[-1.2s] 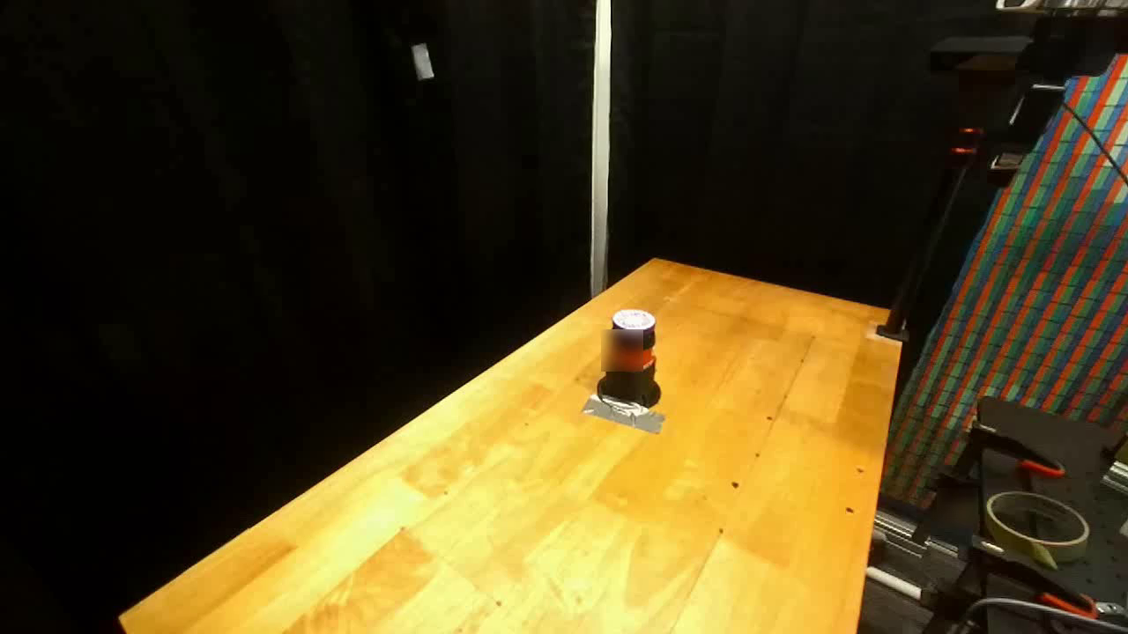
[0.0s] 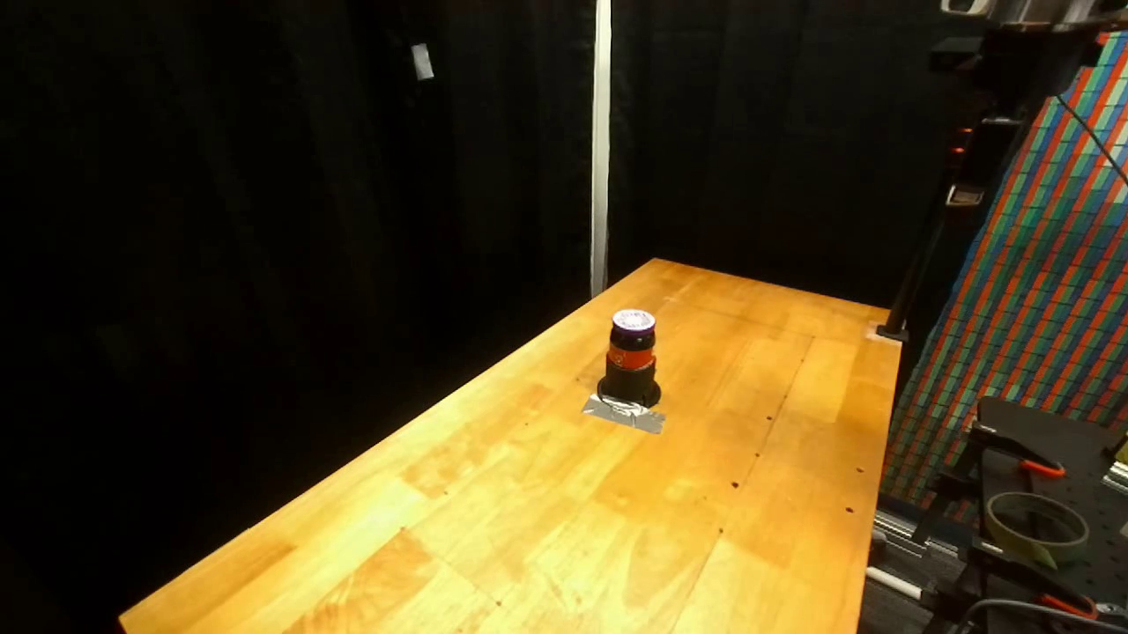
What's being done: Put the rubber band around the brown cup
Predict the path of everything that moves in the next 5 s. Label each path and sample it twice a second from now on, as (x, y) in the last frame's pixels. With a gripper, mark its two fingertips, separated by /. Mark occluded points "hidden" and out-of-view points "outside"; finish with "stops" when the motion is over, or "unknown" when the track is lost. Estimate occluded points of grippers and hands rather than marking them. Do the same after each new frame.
thin rubber band: (959, 190) (796, 238) (664, 270) (628, 293) (620, 315) (626, 329) (639, 335) stops
gripper: (965, 185)/(954, 216) (798, 231)/(779, 265) (677, 261)/(650, 287) (642, 284)/(612, 308) (637, 310)/(606, 333) (635, 318)/(605, 342) (656, 328)/(626, 353) (699, 342)/(675, 365) (694, 354)/(686, 363) (693, 353)/(693, 353) (693, 344)/(693, 345)

